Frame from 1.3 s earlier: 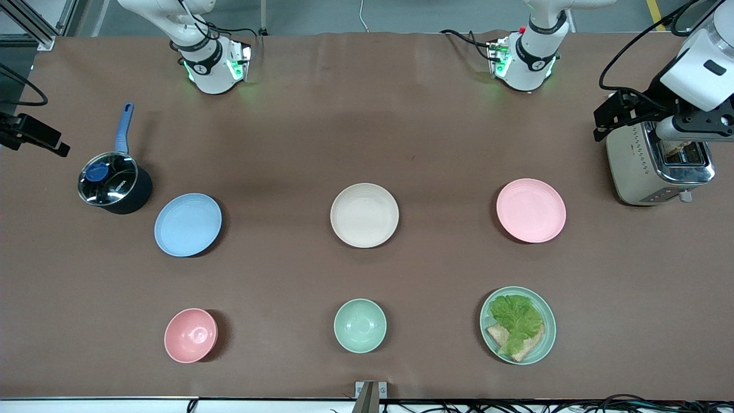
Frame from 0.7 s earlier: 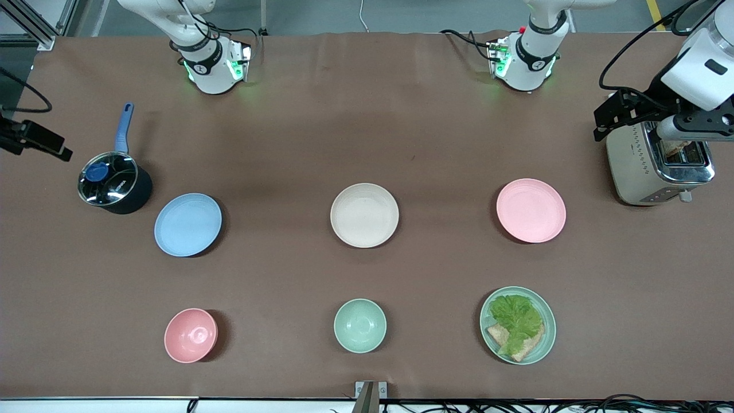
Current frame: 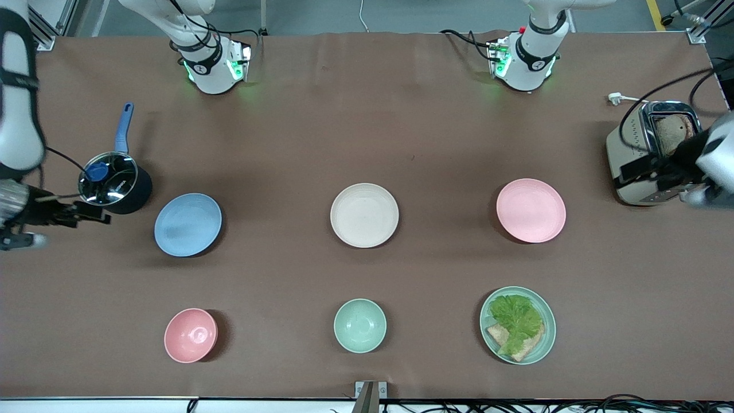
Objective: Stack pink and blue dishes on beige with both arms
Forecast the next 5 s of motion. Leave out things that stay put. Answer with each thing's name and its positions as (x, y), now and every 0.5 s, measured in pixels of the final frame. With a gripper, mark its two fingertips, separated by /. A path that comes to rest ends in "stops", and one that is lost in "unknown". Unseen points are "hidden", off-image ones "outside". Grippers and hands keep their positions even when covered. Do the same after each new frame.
blue plate: (188, 225) (188, 225) (188, 225) (190, 225) (177, 224) (173, 222) (201, 220) (237, 220) (290, 211) (331, 206) (348, 207)
pink plate: (531, 210) (531, 210) (531, 210) (531, 212) (517, 212) (461, 206) (386, 201) (367, 210) stops
robot's left gripper: (617, 184)/(656, 186) (576, 216)/(609, 223) (551, 220)/(577, 226) (551, 220)/(561, 223) (561, 221)/(562, 222) (494, 207)/(495, 207) (410, 204)/(411, 205) (396, 211)/(398, 211) (388, 219)/(400, 220) (433, 215)/(468, 216) (550, 199)/(591, 199)
robot's right gripper: (78, 223)/(108, 220) (131, 231)/(155, 225) (152, 229)/(168, 224) (162, 227)/(168, 225) (150, 225)/(151, 225) (124, 218)/(126, 218) (166, 215)/(168, 215) (207, 217)/(209, 217) (257, 207)/(259, 207) (308, 198)/(310, 198) (334, 199)/(336, 200)

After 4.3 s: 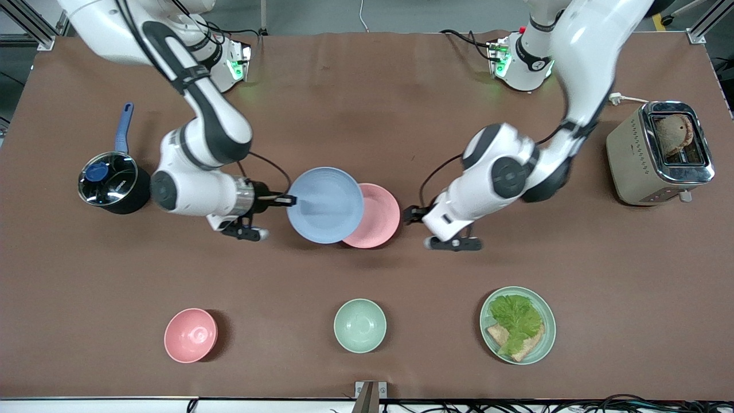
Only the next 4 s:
blue plate: (326, 205) (343, 206) (360, 207) stops
robot's left gripper: (408, 221)/(436, 222) (519, 205)/(558, 205) (614, 170)/(662, 172) (643, 129)/(697, 130) (634, 129)/(687, 129) (631, 129)/(683, 128) (636, 130)/(688, 128) (632, 127)/(684, 128) (630, 126)/(682, 127)
robot's right gripper: (294, 200)/(295, 200) (330, 197)/(332, 198) (339, 202)/(341, 202) (337, 200)/(339, 200) (328, 202)/(340, 203) (278, 204)/(308, 204) (135, 195)/(173, 205) (33, 160)/(76, 170) (17, 145)/(63, 154)

